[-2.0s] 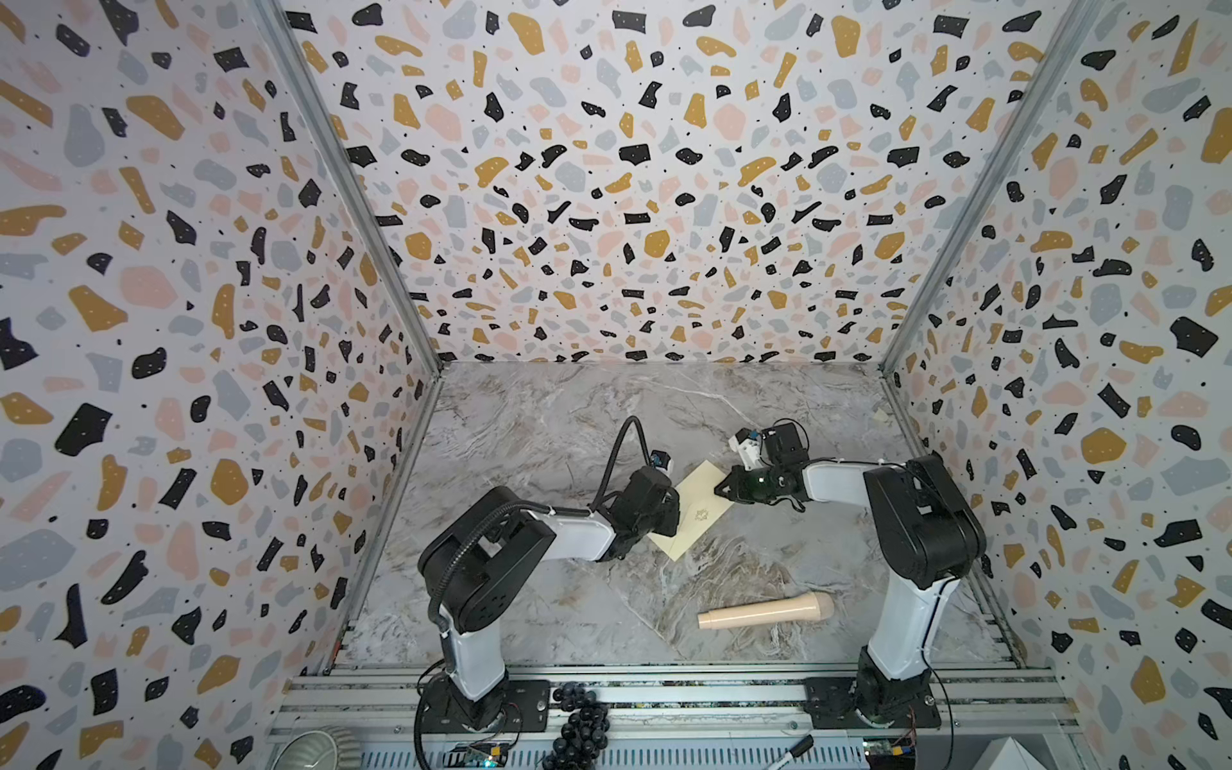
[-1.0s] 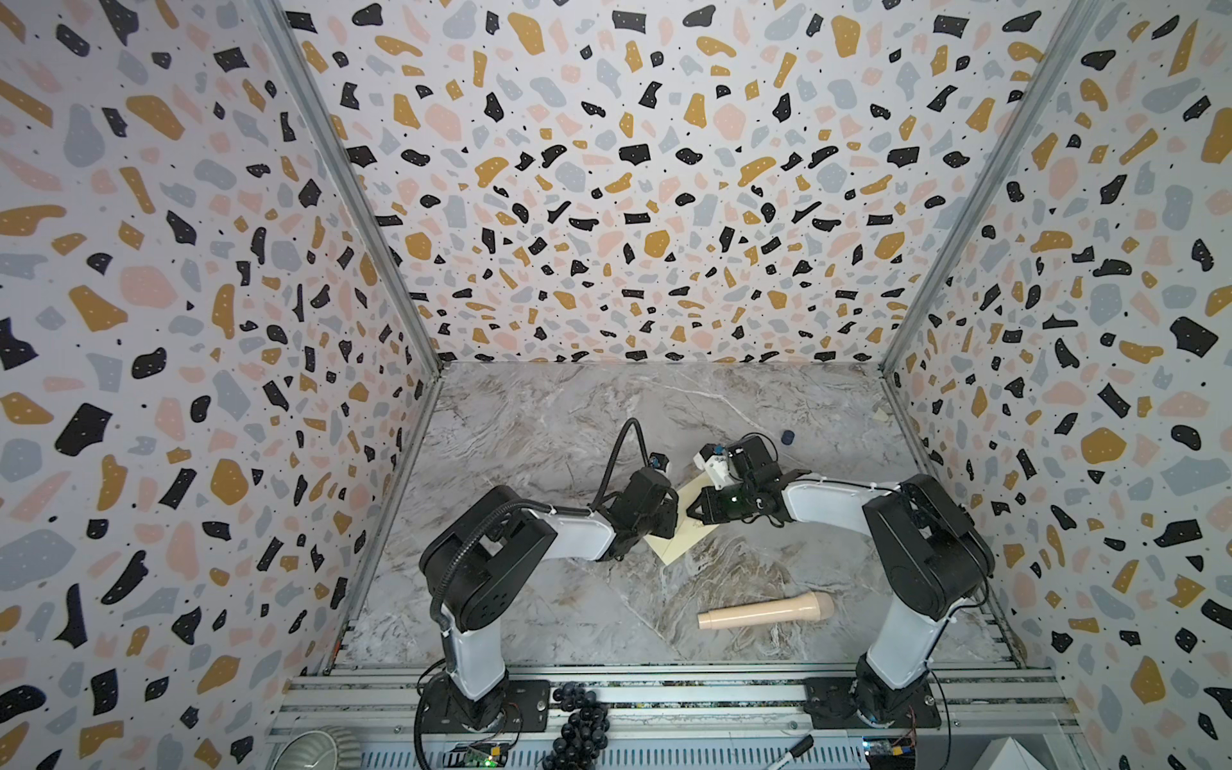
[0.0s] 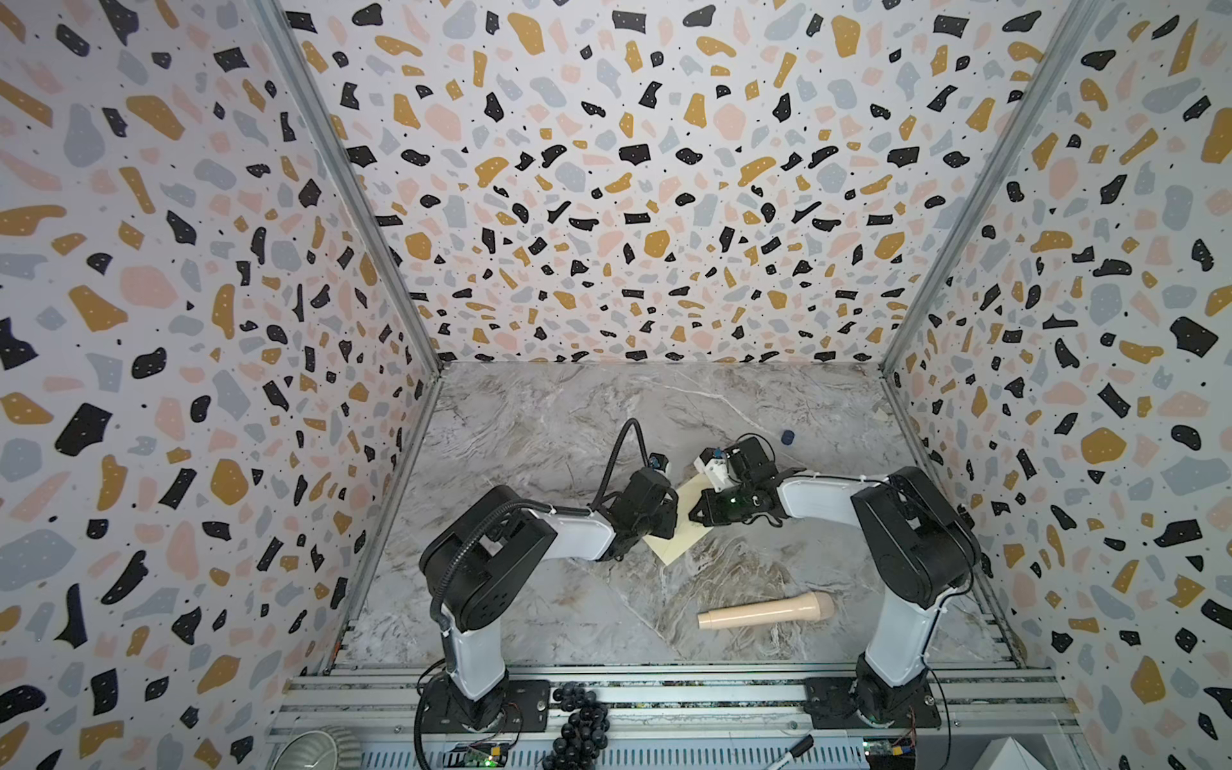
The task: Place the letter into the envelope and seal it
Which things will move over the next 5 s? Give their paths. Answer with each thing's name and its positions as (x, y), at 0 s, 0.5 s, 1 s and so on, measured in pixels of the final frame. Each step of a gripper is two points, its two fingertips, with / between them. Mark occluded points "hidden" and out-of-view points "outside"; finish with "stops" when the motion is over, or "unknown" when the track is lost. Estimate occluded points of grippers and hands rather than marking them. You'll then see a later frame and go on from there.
blue and white glue stick: hidden hidden hidden hidden (653, 462) (653, 462) (650, 462) (647, 463) (645, 459) (649, 435) (656, 424)
robot's left gripper: (663, 507)/(671, 509) (663, 507)/(671, 509) (663, 507)/(671, 509) (666, 488)/(675, 490) (652, 453)/(661, 456) (648, 457)/(658, 460) (647, 458)/(656, 461) (643, 462)/(652, 464) (641, 456)/(651, 459) (647, 423)/(655, 426) (654, 413)/(661, 417)
robot's right gripper: (690, 518)/(691, 518) (715, 503)/(715, 503) (719, 500)/(720, 500) (723, 466)/(741, 468) (726, 506)/(754, 515) (720, 495)/(747, 505) (705, 478)/(729, 488) (681, 477)/(704, 484) (685, 472)/(709, 479) (710, 423)/(738, 412) (699, 434)/(708, 411)

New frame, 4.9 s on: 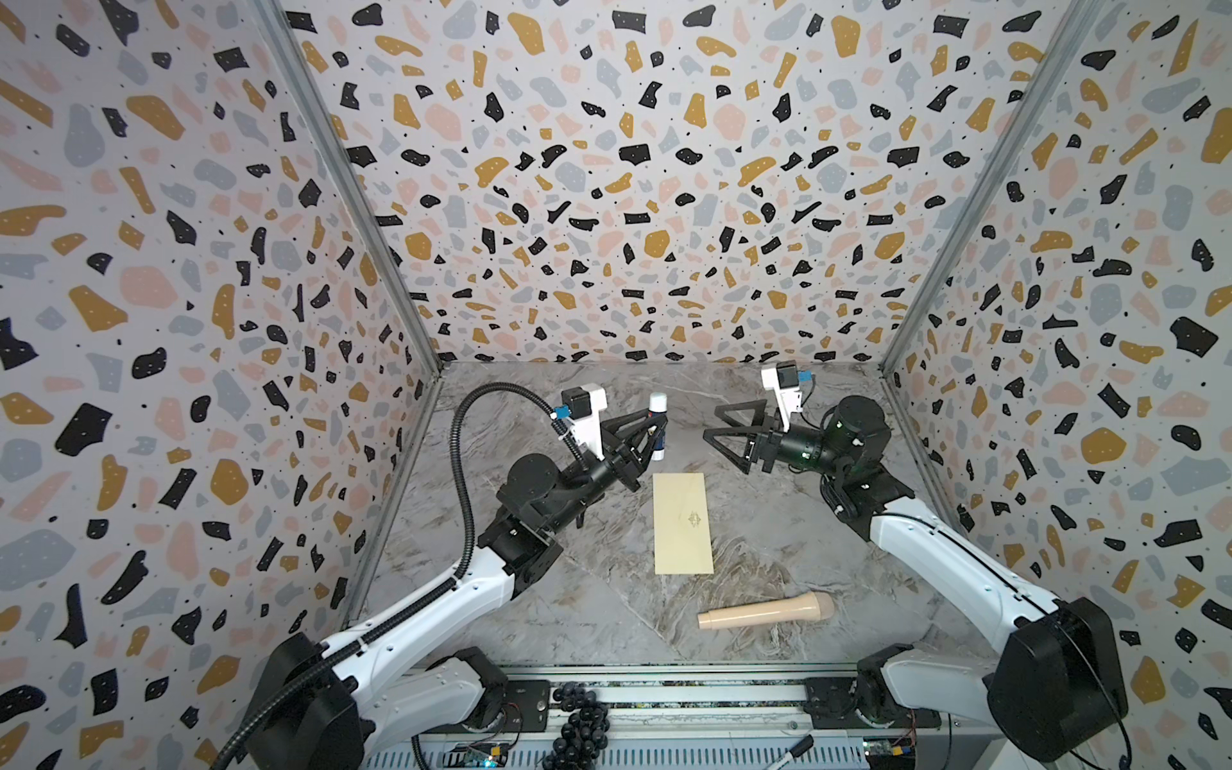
robot's left gripper: (654, 411)/(661, 415) (650, 406)/(657, 410) (648, 399)/(654, 402) (651, 401)/(656, 404) (649, 401)/(654, 404) (650, 407)/(666, 416) (647, 412)/(667, 429) (660, 417)/(676, 435) (665, 419)/(673, 429) (661, 412)/(667, 417) (647, 391)/(651, 392)
robot's right gripper: (706, 433)/(717, 412) (680, 447)/(684, 420) (660, 445)/(662, 427) (652, 435)/(652, 421) (647, 432)/(647, 424) (646, 436)/(648, 427) (676, 433)/(678, 423) (673, 450)/(673, 439) (668, 457)/(668, 446) (667, 457)/(670, 431) (693, 435)/(696, 412)

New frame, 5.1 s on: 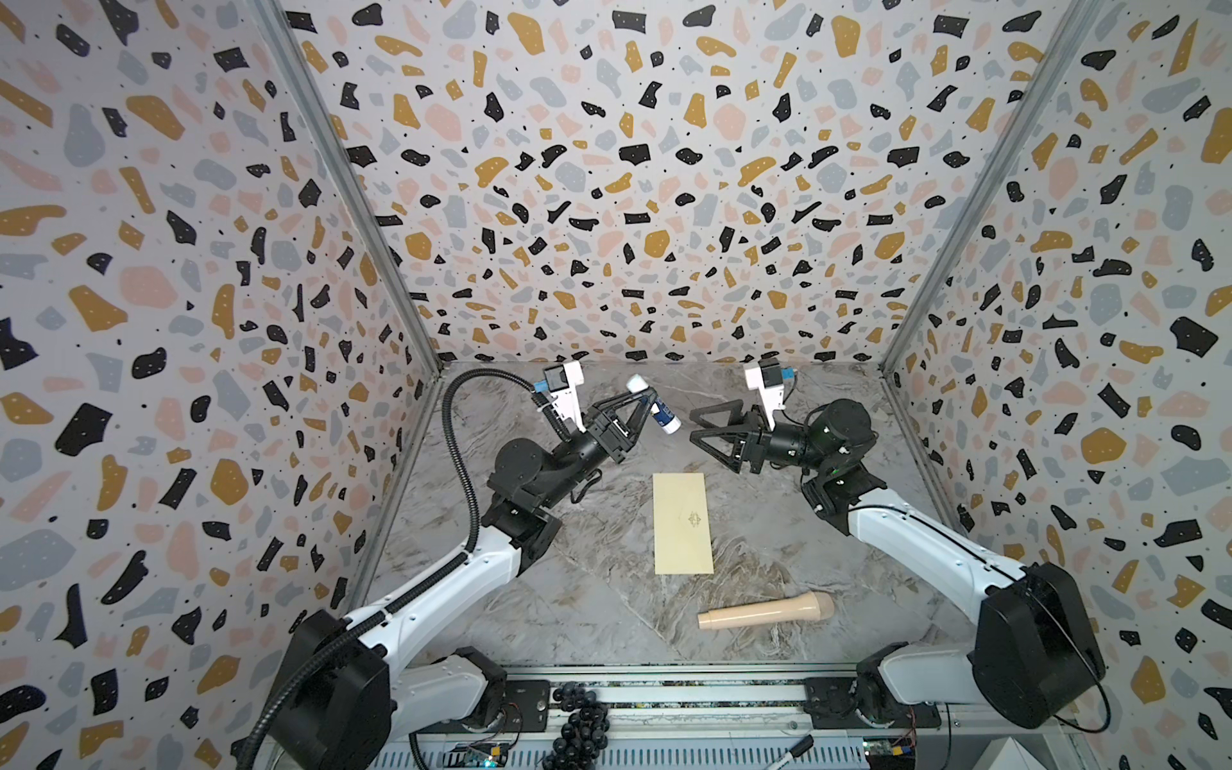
robot's right gripper: (692, 433)/(693, 414) (676, 433)/(672, 420) (671, 427)/(668, 420) (668, 424)/(667, 419) (656, 422)/(660, 416) (644, 428)/(654, 420) (644, 422)/(654, 414) (644, 426)/(663, 409) (686, 429)/(710, 393) (682, 448)/(680, 428) (674, 442)/(672, 428)

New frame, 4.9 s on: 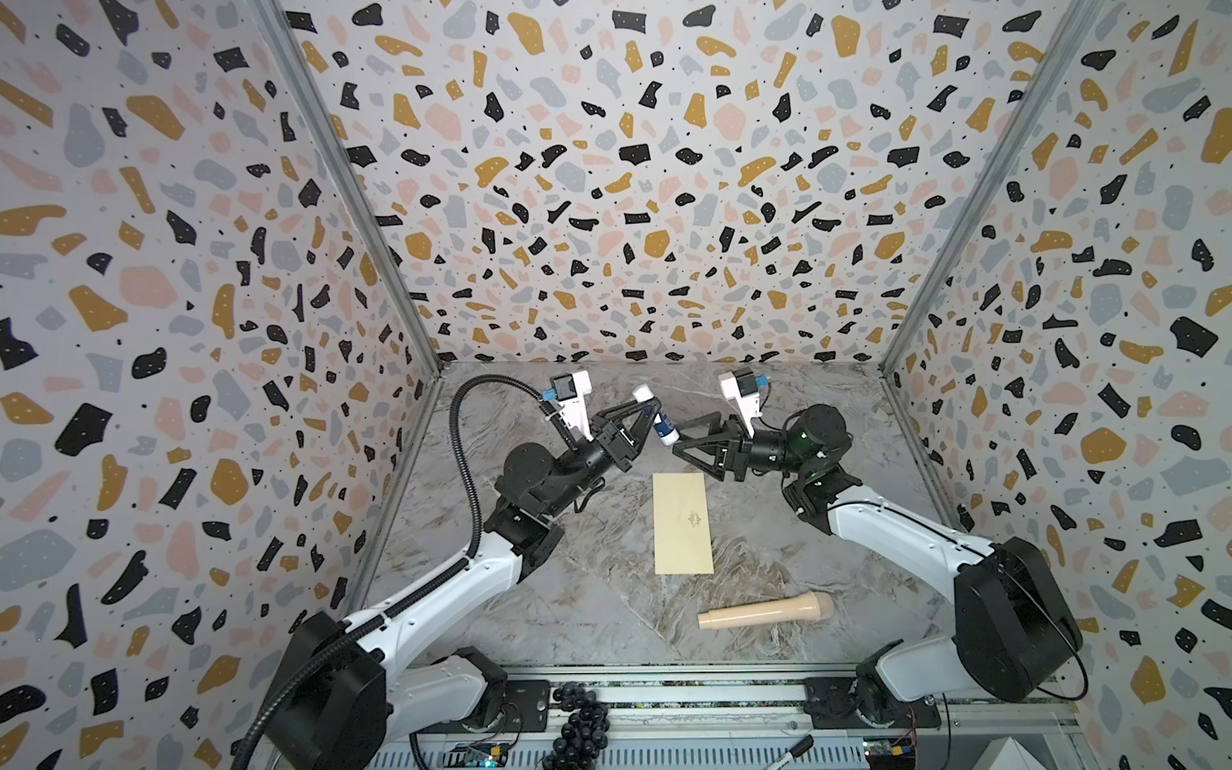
robot's right gripper: (675, 445)/(672, 429) (666, 440)/(664, 432) (664, 437)/(664, 431) (649, 434)/(657, 427) (653, 430)/(664, 422) (655, 427)/(668, 417) (669, 431)/(692, 402) (672, 447)/(675, 429) (671, 441)/(671, 431) (670, 434)/(672, 427) (651, 430)/(662, 421)

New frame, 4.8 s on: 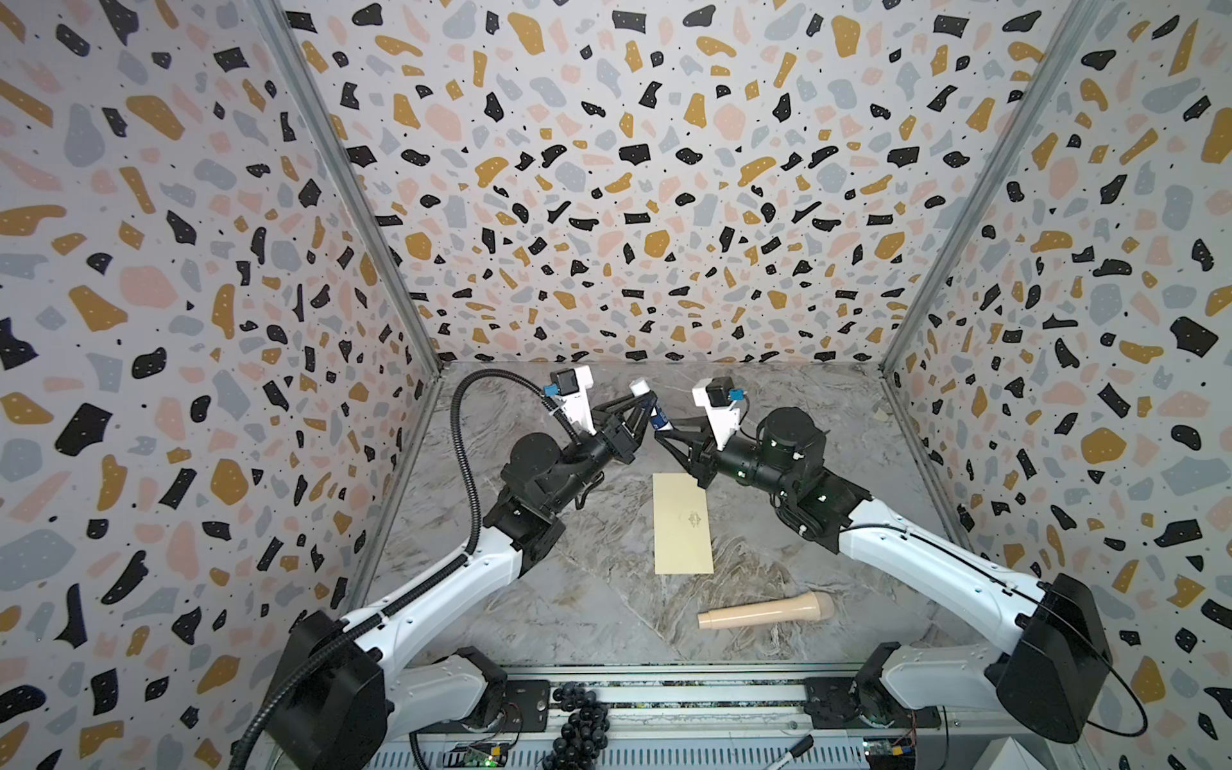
robot's right gripper: (656, 432)/(663, 424) (652, 426)/(664, 417) (656, 422)/(668, 413) (673, 433)/(695, 401) (673, 443)/(674, 426) (675, 429)/(675, 422) (675, 425)/(677, 419) (658, 430)/(666, 421) (650, 428)/(661, 419) (633, 443)/(633, 442) (646, 441)/(671, 417)

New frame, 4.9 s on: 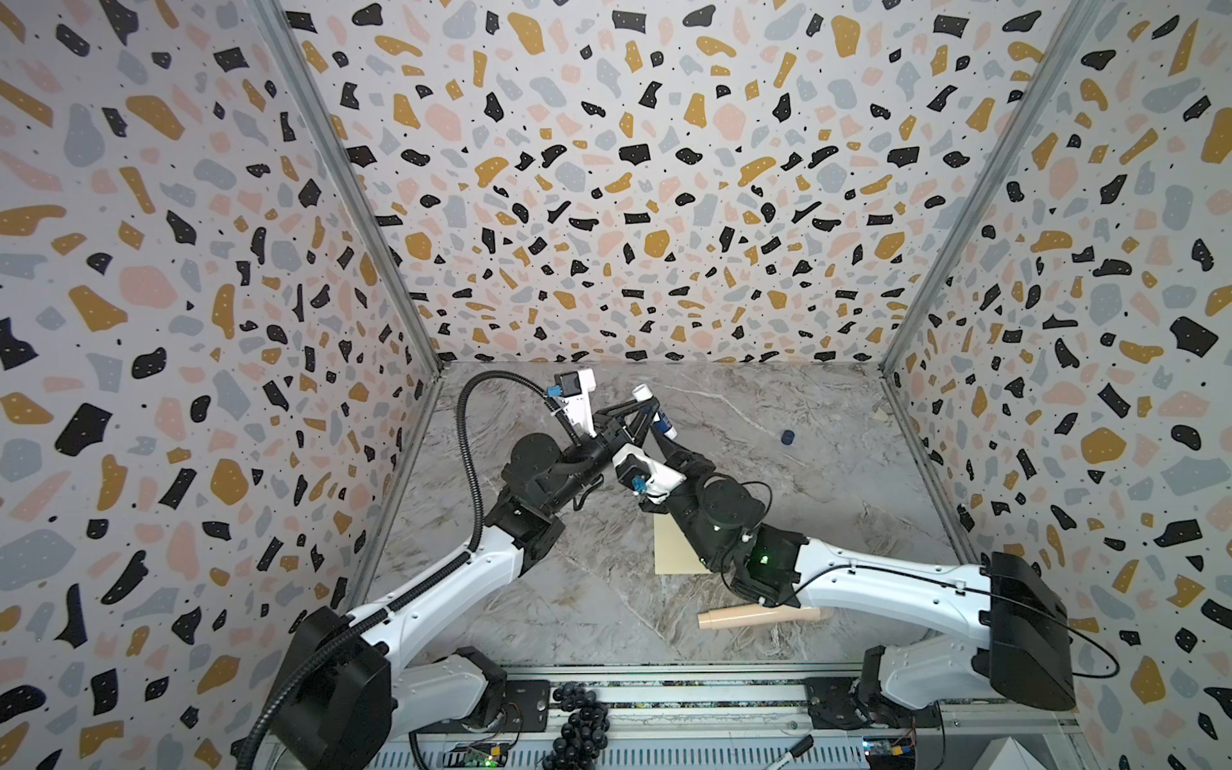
blue and white glue stick: (654, 412) (654, 412) (654, 412) (654, 412) (653, 412) (651, 412) (642, 405) (638, 402) (642, 408) (635, 422) (629, 431)
robot's left gripper: (650, 401)/(655, 402) (649, 400)/(655, 401) (649, 400)/(655, 401) (650, 400)/(655, 401) (650, 400)/(655, 401) (650, 400)/(655, 401) (637, 390)/(643, 391) (635, 392)/(642, 392) (635, 392)/(641, 392) (636, 407)/(645, 412) (628, 424)/(637, 433)
robot's right gripper: (638, 442)/(654, 426) (688, 434)/(712, 401) (679, 451)/(680, 433) (672, 442)/(671, 428) (668, 434)/(667, 425) (664, 431)/(664, 426) (642, 424)/(650, 417) (640, 425)/(652, 417) (641, 425)/(654, 415) (668, 447)/(701, 407) (668, 475)/(690, 428)

